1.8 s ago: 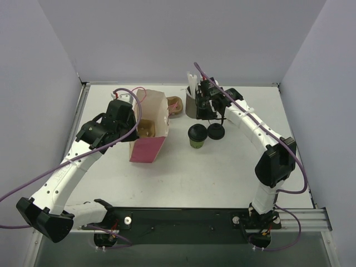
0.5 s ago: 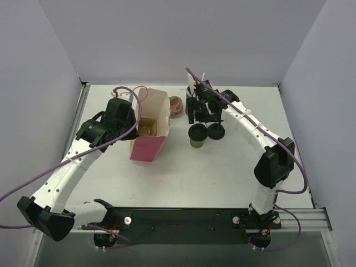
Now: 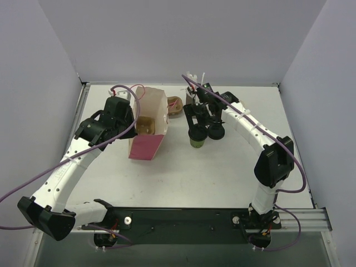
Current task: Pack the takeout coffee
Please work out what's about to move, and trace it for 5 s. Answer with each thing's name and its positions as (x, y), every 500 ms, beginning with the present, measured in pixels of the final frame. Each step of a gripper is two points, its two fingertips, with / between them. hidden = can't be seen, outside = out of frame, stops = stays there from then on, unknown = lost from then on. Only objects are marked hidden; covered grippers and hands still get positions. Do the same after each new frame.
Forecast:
green cup with black lid: (197, 136) (197, 136) (197, 136) (197, 136) (200, 135) (202, 137) (203, 140) (204, 141) stops
robot's right gripper: (190, 129)/(208, 124) (189, 133)/(206, 127) (189, 133)/(207, 127) (190, 133)/(205, 129) (192, 131)/(208, 129) (195, 129)/(211, 130) (195, 138)/(212, 135) (195, 138)/(214, 134) (196, 137)/(215, 134) (196, 138)/(214, 135) (197, 139)/(213, 136)

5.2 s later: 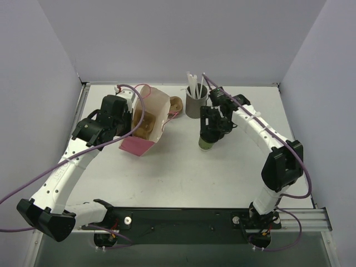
pink and tan paper bag: (146, 121) (154, 115) (167, 123) (177, 130) (176, 133) (176, 131) (182, 131) (187, 132) (187, 136) (185, 138) (183, 138)
green cup with black lid: (208, 139) (214, 108) (208, 104) (207, 104) (212, 109) (208, 113) (195, 124) (188, 134) (183, 143) (182, 146) hidden
brown cardboard cup carrier: (143, 127) (150, 121) hidden hidden hidden hidden hidden hidden (179, 135) (177, 140) hidden
robot's left gripper: (129, 128)/(129, 128) (135, 122)/(135, 122) (153, 122)/(153, 122) (159, 125)/(159, 125) (160, 130)/(160, 130) (162, 133)/(162, 133) (166, 132)/(166, 132) (172, 133)/(172, 133) (171, 141)/(171, 141) (171, 145)/(171, 145) (171, 128)/(180, 132)
robot's right gripper: (202, 132)/(218, 133) (214, 101)/(229, 106) (214, 86)/(228, 93) (211, 101)/(225, 107) (218, 105)/(232, 111) (202, 112)/(216, 117) (188, 120)/(201, 127) (181, 137)/(195, 142) (180, 144)/(194, 144) (181, 146)/(195, 145) (177, 146)/(191, 145)

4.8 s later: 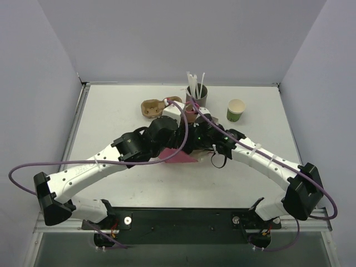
pink and tan paper bag: (185, 138) (181, 138) (182, 137) (183, 136) (180, 135) (177, 133) (177, 133) (179, 134) (181, 132) stops
robot's left gripper: (174, 132)/(178, 134) (167, 121)/(178, 126) (171, 123)/(176, 126) (171, 124)/(171, 124) (178, 120)/(178, 120) (177, 130)/(177, 130) (175, 139)/(175, 139) (177, 141)/(177, 141) (178, 143)/(178, 143) (176, 143)/(176, 143) (171, 139)/(171, 139)
robot's right gripper: (178, 144)/(192, 143) (176, 146)/(191, 145) (177, 145)/(192, 145) (176, 142)/(190, 143) (180, 136)/(193, 139) (179, 140)/(191, 145) (176, 146)/(188, 150) (179, 146)/(191, 149) (180, 137)/(192, 140) (177, 139)/(190, 142) (172, 139)/(186, 139)

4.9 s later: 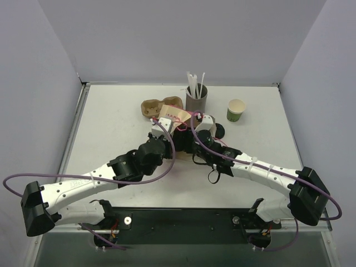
pink and tan paper bag: (181, 131) (178, 131) (175, 131) (163, 125) (156, 122) (153, 121) (151, 121) (152, 121) (154, 124) (157, 128) (158, 130)
robot's left gripper: (172, 139)/(172, 139) (168, 138)/(168, 138) (160, 136)/(160, 136) (148, 133)/(149, 133) (136, 133)/(141, 132) (129, 128)/(136, 126) (129, 125)/(129, 125) (131, 126)/(131, 126) (134, 124)/(134, 124) (136, 128)/(136, 128) (137, 129)/(137, 129)
robot's right gripper: (173, 140)/(187, 140) (167, 142)/(182, 140) (161, 139)/(176, 136) (153, 137)/(167, 133) (145, 134)/(159, 128) (143, 134)/(157, 128) (143, 137)/(156, 130) (144, 136)/(157, 130) (145, 135)/(163, 128) (146, 135)/(166, 128) (147, 130)/(167, 124)

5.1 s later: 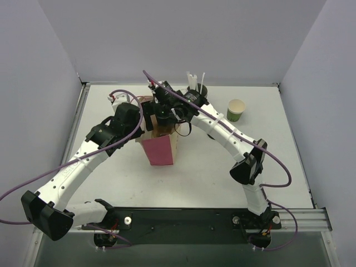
white wrapped straw: (201, 91) hidden hidden (201, 91) (201, 91) (201, 91) (201, 91) (202, 90) (203, 89) (203, 82) (200, 70)
robot's left gripper: (138, 129)/(138, 129) (138, 128)/(141, 127) (134, 125)/(146, 122) (131, 117)/(145, 114) (131, 114)/(144, 112) (128, 112)/(141, 109) (126, 109)/(139, 107) (124, 109)/(137, 106) stops
robot's right gripper: (148, 128)/(168, 122) (156, 106)/(178, 100) (185, 84)/(203, 85) (195, 82)/(211, 84) (201, 81)/(215, 84) (208, 75)/(217, 77) (204, 75)/(213, 77) (200, 75)/(208, 77) (203, 79)/(204, 79) (209, 64)/(211, 64) (208, 49)/(210, 48)

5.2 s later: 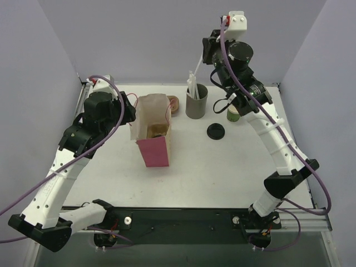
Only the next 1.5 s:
white wrapped straw: (199, 65) (169, 68) (157, 105) (157, 129)
robot's left gripper: (121, 111)/(134, 109) (114, 118)/(128, 114) (109, 125)/(129, 119) (115, 125)/(136, 121)
robot's right gripper: (204, 39)/(206, 38) (171, 47)/(173, 46) (147, 91)/(157, 86) (143, 80)/(168, 71)

